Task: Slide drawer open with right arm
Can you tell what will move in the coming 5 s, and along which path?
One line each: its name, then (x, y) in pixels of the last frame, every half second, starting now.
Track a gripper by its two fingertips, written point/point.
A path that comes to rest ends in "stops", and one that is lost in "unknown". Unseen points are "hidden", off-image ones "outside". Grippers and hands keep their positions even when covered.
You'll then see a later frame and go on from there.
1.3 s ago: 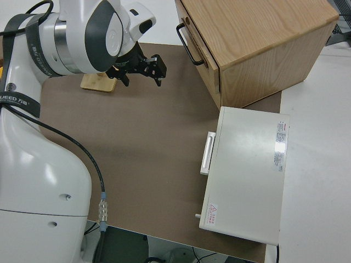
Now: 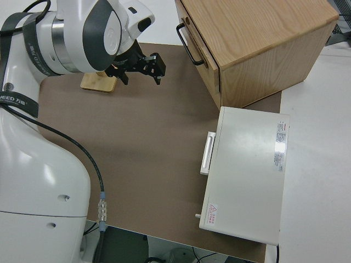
wooden drawer with black handle: (233, 35) (233, 35) (233, 35) (233, 35) (233, 35) (233, 35) (233, 35) (233, 35) (233, 35) (232, 35) (214, 43)
robot's right gripper: (159, 83)/(129, 83) (156, 76)/(129, 83) (152, 63)/(133, 79) (156, 57)/(146, 77) (156, 53)/(154, 73) (163, 49)/(165, 67) (175, 35)/(179, 55) (184, 29)/(188, 50) (192, 35)/(194, 43) (192, 37)/(193, 42) (174, 47)/(175, 51)

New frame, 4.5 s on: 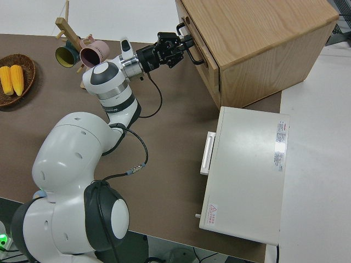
wooden drawer with black handle: (233, 35) (216, 42) (191, 53) (167, 65) (162, 67) stops
small green carton: hidden (199, 58) (175, 69) (150, 80) (145, 83) stops
robot's right gripper: (192, 37)/(193, 42) (176, 46)/(176, 50) (144, 61)/(145, 65) (121, 71)/(123, 74) (114, 70)/(118, 78) (104, 66)/(114, 84) (90, 73)/(98, 89) (81, 76)/(80, 90) (101, 80)/(86, 89) (135, 86)/(107, 85) (165, 86)/(135, 81)

